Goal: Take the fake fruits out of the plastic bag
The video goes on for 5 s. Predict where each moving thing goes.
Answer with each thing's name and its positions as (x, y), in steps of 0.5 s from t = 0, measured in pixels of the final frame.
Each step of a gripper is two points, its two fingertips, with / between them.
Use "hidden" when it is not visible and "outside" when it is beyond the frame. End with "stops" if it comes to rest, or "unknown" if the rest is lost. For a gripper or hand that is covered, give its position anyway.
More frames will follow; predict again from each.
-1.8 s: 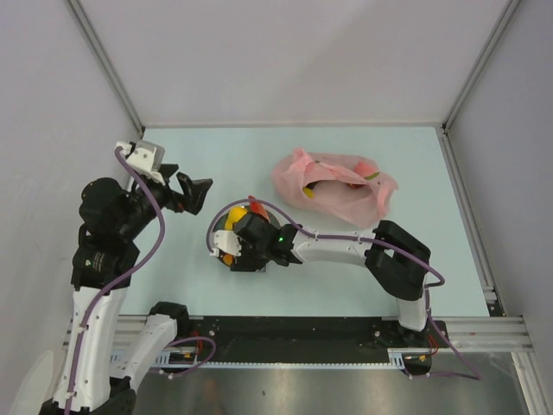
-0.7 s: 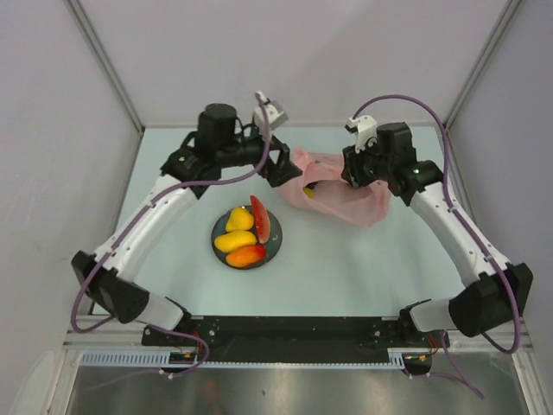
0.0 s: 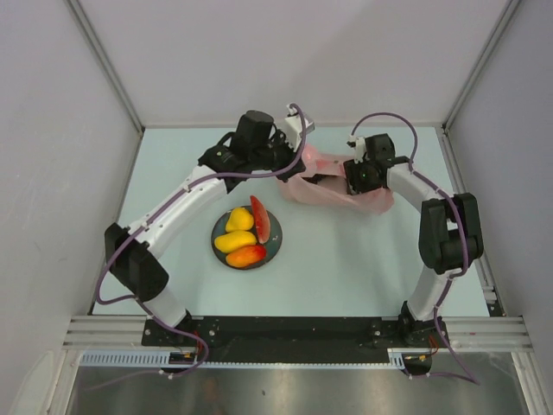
pink plastic bag: (336, 181) (337, 174) (330, 172) (336, 174) (336, 187) (333, 199) (333, 202) (331, 200) (333, 198) (331, 194) (336, 193)
dark red fake apple: hidden hidden hidden hidden (347, 186) hidden (363, 208) (364, 206) hidden (328, 196) (303, 216)
robot's left gripper: (306, 169)/(306, 169) (316, 179)/(316, 179) (317, 182)/(317, 182) (316, 181)/(316, 181) (307, 184)/(307, 184) (300, 188)/(300, 188) (299, 192)/(299, 192) (300, 192)/(300, 192) (300, 191)/(300, 191) (292, 149)/(311, 168) (228, 128)/(260, 150)
robot's right gripper: (349, 191)/(361, 188) (344, 173)/(367, 168) (333, 165)/(353, 161) (340, 168)/(356, 166) (341, 192)/(354, 187) (348, 224)/(366, 212) (346, 217)/(361, 199) (345, 211)/(361, 191) (352, 210)/(363, 195) (338, 197)/(351, 178) (282, 231)/(289, 210)

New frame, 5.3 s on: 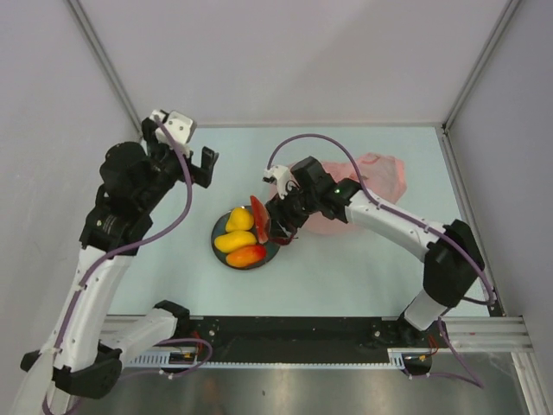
dark red fake apple: (282, 233) (277, 234) (274, 232) (272, 230) stops
robot's left gripper: (182, 135)/(218, 153) (180, 161)/(212, 175) (188, 164)/(219, 178) (193, 161)/(223, 175) (213, 141)/(242, 157) (319, 157)/(335, 183) (315, 170)/(327, 195) (316, 133)/(316, 133) (318, 144)/(318, 144) (316, 165)/(316, 165) (300, 171)/(300, 171)
robot's right gripper: (271, 234)/(283, 220) (265, 236)/(281, 228) (263, 228)/(279, 222) (259, 228)/(281, 219) (292, 194)/(313, 177) (364, 185)/(390, 181) (378, 193)/(406, 186) (386, 150)/(386, 150) (402, 194)/(421, 188) (356, 179)/(378, 157) (328, 198)/(329, 197)

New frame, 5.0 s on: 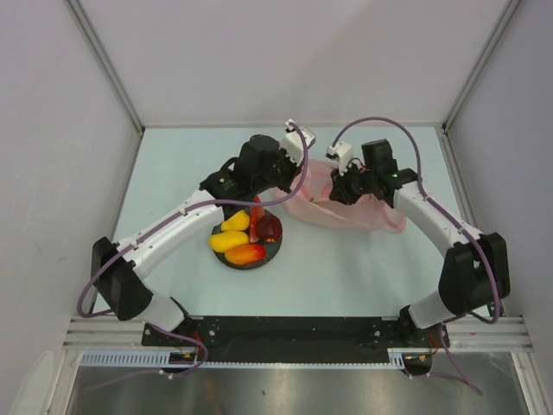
yellow-green fake starfruit: hidden hidden hidden hidden hidden (312, 204) (310, 206) (325, 180) (306, 189) (264, 207) (241, 223)
robot's left gripper: (301, 170)/(301, 170) (287, 188)/(287, 188) (287, 183)/(287, 183) (288, 173)/(288, 173) (285, 175)/(285, 175) (272, 188)/(272, 188) (272, 188)/(272, 188) (280, 175)/(280, 175) (271, 138)/(299, 154) (185, 138)/(222, 152) (170, 162)/(205, 174)
robot's right gripper: (330, 197)/(331, 196) (333, 198)/(335, 197) (334, 181)/(337, 179) (324, 219)/(325, 218) (325, 195)/(328, 192) (301, 206)/(317, 192) (299, 211)/(313, 199) (322, 192)/(333, 183) (315, 206)/(322, 191) (257, 215)/(260, 198) (240, 236)/(243, 220)

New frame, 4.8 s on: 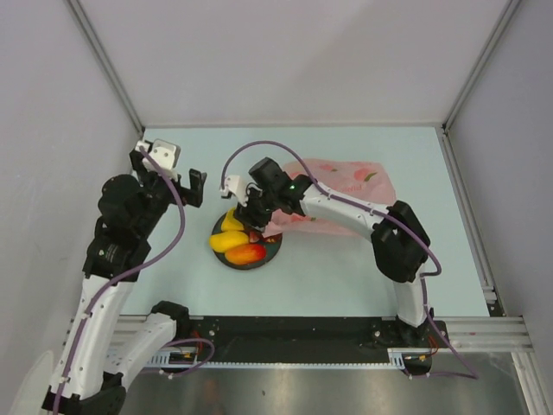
pink plastic bag: (334, 196) (335, 198) (336, 199) (334, 202) (332, 204) (333, 202) (337, 195) (340, 191) (339, 190) (337, 184) (334, 179)
yellow-green fake starfruit: (245, 218) (236, 230) (238, 232) stops
dark fake grape bunch: hidden hidden hidden hidden hidden hidden (323, 182) (321, 183) (321, 184) hidden (313, 187)
robot's left gripper: (169, 160)/(205, 172) (174, 165)/(208, 177) (183, 165)/(215, 177) (195, 165)/(225, 180) (278, 191)/(294, 217) (291, 199)/(300, 211) (295, 185)/(295, 185) (298, 178)/(298, 178) (298, 179)/(298, 179) (294, 194)/(294, 194) (300, 191)/(300, 191)
robot's right gripper: (245, 229)/(249, 214) (237, 241)/(240, 225) (241, 247)/(246, 222) (270, 205)/(283, 179) (339, 216)/(353, 189) (342, 215)/(353, 192) (364, 162)/(366, 160) (337, 173)/(350, 161) (319, 189)/(323, 186) (300, 194)/(317, 186) (287, 178)/(307, 170)

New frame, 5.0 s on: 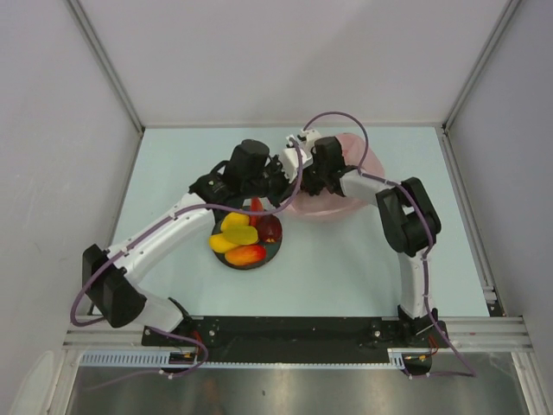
pink plastic bag: (334, 179) (327, 163) (337, 166) (341, 169) (335, 169) (331, 182) (328, 186) (326, 187) (324, 188) (321, 189) (318, 187)
green fake pear: hidden hidden (337, 156) (319, 164) (274, 192) (256, 217) (252, 224) (252, 224) (252, 223) (253, 220) (248, 218)
dark fake grape bunch: (313, 187) (316, 177) (334, 180) (340, 182) hidden hidden hidden hidden hidden hidden hidden
robot's left gripper: (300, 191)/(300, 191) (301, 184)/(301, 184) (298, 165)/(298, 165) (284, 132)/(308, 150) (225, 116)/(257, 134) (213, 137)/(243, 152) (210, 151)/(240, 167) (210, 152)/(240, 168) (214, 153)/(243, 169) (232, 161)/(256, 178) (259, 170)/(266, 175)
robot's right gripper: (287, 178)/(307, 170) (287, 161)/(300, 157) (321, 155)/(333, 150) (313, 163)/(320, 148) (265, 202)/(263, 180) (252, 230)/(246, 211) (250, 233)/(242, 215) (255, 237)/(243, 213) (259, 232)/(247, 204) (289, 202)/(288, 173) (305, 203)/(312, 181)

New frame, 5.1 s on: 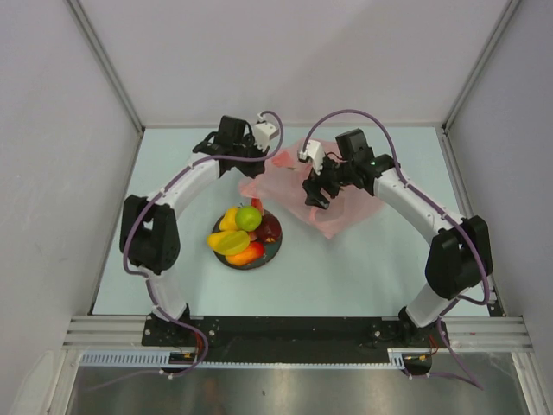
pink plastic bag: (317, 187) (326, 179) (339, 187) (344, 189) (347, 190) (343, 188) (337, 189) (333, 188) stops
dark fake grape bunch: hidden (338, 181) (339, 181) (339, 184) hidden hidden (321, 175) (296, 205) (260, 223) (244, 238) (243, 240)
robot's left gripper: (263, 170)/(264, 170) (287, 148)/(287, 148) (306, 151)/(306, 151) (311, 151)/(311, 151) (311, 154)/(311, 154) (306, 165)/(306, 165) (301, 150)/(311, 157) (273, 131)/(294, 147) (189, 148)/(219, 169) (184, 166)/(214, 184) (188, 172)/(216, 189)
robot's right gripper: (307, 202)/(315, 181) (344, 193)/(358, 178) (342, 190)/(350, 174) (337, 198)/(343, 183) (331, 194)/(340, 175) (330, 183)/(331, 181) (334, 167)/(335, 166) (308, 199)/(308, 197) (266, 212)/(267, 210) (246, 228)/(246, 226) (239, 233)/(239, 231)

